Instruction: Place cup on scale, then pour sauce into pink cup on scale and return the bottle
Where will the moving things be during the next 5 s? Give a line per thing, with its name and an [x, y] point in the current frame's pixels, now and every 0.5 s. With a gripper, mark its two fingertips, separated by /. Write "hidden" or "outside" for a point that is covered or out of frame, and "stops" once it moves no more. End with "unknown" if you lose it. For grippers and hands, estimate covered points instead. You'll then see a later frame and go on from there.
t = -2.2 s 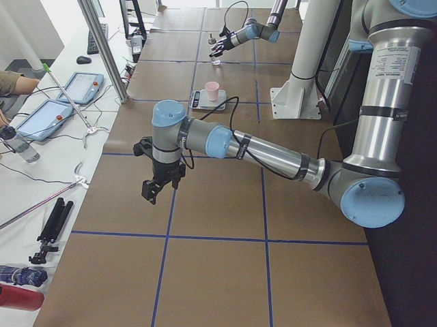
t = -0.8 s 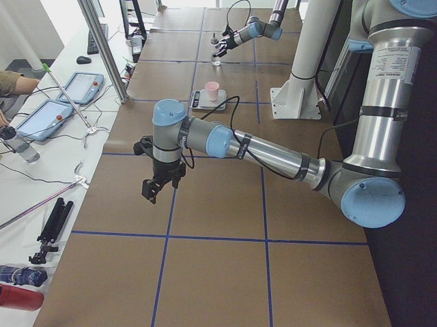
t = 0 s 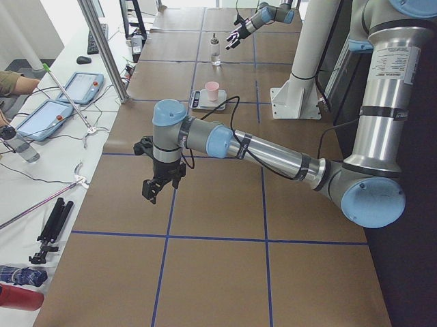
robot's left gripper: [154, 202]/[174, 188] [154, 202]/[174, 189] [154, 202]/[174, 189] [155, 202]/[176, 189] [165, 210]/[184, 194] [192, 230]/[206, 210] [197, 245]/[210, 223] [195, 246]/[208, 224] [191, 250]/[205, 228] [187, 249]/[200, 226] [180, 246]/[192, 222]
robot's right gripper: [227, 50]/[228, 42] [229, 32]/[230, 24] [225, 16]/[225, 7] [222, 6]/outside [224, 3]/outside [223, 2]/outside [224, 5]/outside [226, 9]/[226, 4] [226, 10]/[227, 6] [224, 9]/[225, 4] [222, 7]/[222, 2]

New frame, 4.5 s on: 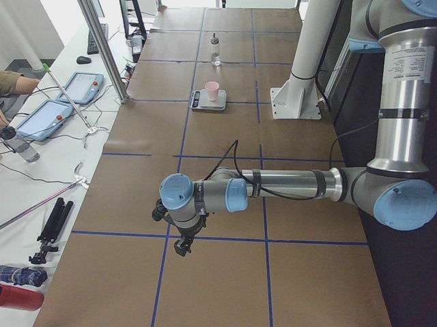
robot's left gripper: [187, 249]/[200, 225] [180, 246]/[192, 222] [176, 246]/[188, 221] [173, 245]/[184, 220] [171, 240]/[181, 215] [175, 241]/[184, 216] [176, 241]/[184, 216] [176, 240]/[185, 216] [182, 242]/[189, 217] stops

